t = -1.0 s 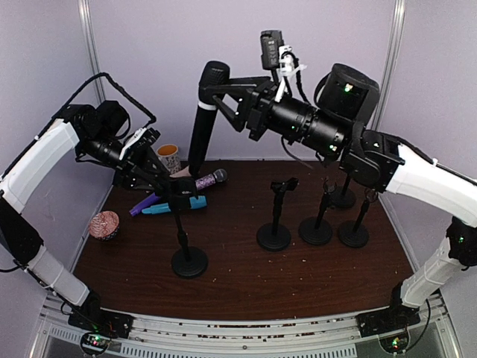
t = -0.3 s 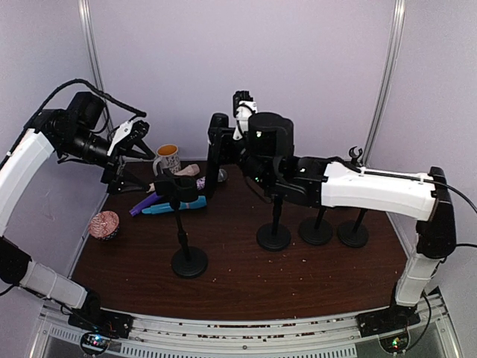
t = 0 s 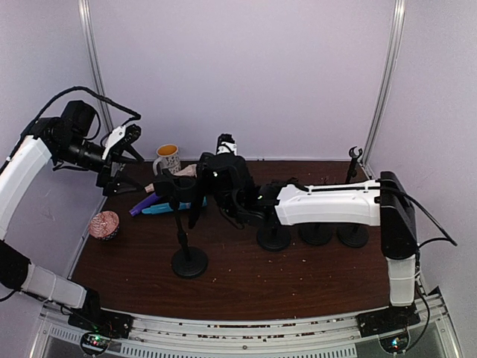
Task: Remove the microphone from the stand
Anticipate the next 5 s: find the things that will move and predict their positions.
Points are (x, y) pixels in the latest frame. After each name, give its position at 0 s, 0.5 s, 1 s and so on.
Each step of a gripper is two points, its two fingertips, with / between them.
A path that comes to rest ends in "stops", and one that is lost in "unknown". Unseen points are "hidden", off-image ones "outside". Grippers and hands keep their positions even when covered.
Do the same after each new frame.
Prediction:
black microphone with white band: (199, 191) (196, 215) (192, 225) (187, 223) stops
black stand with large ring holder: (183, 226) (183, 226) (183, 226) (183, 226) (183, 226) (181, 225) (183, 222) (193, 213) (188, 183) (179, 162) (173, 158)
robot's left gripper: (143, 162)/(143, 189) (139, 167)/(139, 194) (139, 169)/(139, 196) (137, 172)/(138, 198) (137, 172)/(138, 197) (136, 172)/(138, 196) (136, 172)/(138, 196) (139, 181)/(140, 204) (158, 194)/(155, 214) (166, 198)/(163, 210) (164, 202)/(163, 205)
robot's right gripper: (200, 167)/(214, 169) (204, 187)/(214, 195) (209, 198)/(220, 210) (210, 205)/(224, 217) (197, 231)/(219, 229) (171, 236)/(197, 226) (179, 237)/(197, 229) (193, 229)/(199, 226) (174, 178)/(183, 176) (164, 175)/(172, 173) (158, 174)/(166, 173)

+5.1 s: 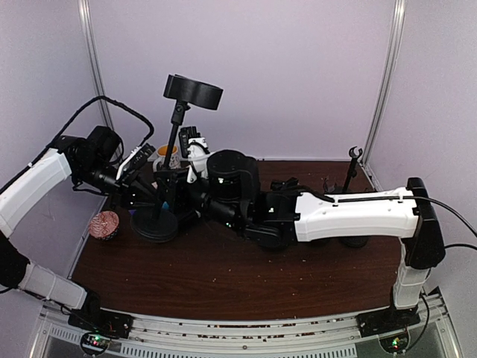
black stand with large ring holder: (172, 158) (159, 150) (159, 146) (162, 159) (162, 159) (207, 189) (222, 205) (224, 215) (225, 222) stops
robot's left gripper: (163, 203)/(162, 206) (154, 200)/(150, 203) (155, 192)/(151, 195) (162, 181)/(161, 184) (163, 180)/(161, 183) (152, 177)/(156, 195) (133, 182)/(145, 199) (128, 178)/(141, 194) (126, 180)/(143, 194) (124, 189)/(144, 199) (109, 183)/(133, 189)
robot's right gripper: (157, 174)/(165, 172) (144, 167)/(148, 165) (160, 156)/(171, 153) (160, 166)/(179, 160) (155, 164)/(158, 163) (202, 196)/(206, 194) (218, 210)/(223, 208) (200, 227)/(231, 216) (252, 202)/(288, 196) (389, 188)/(415, 204) (375, 192)/(402, 200)

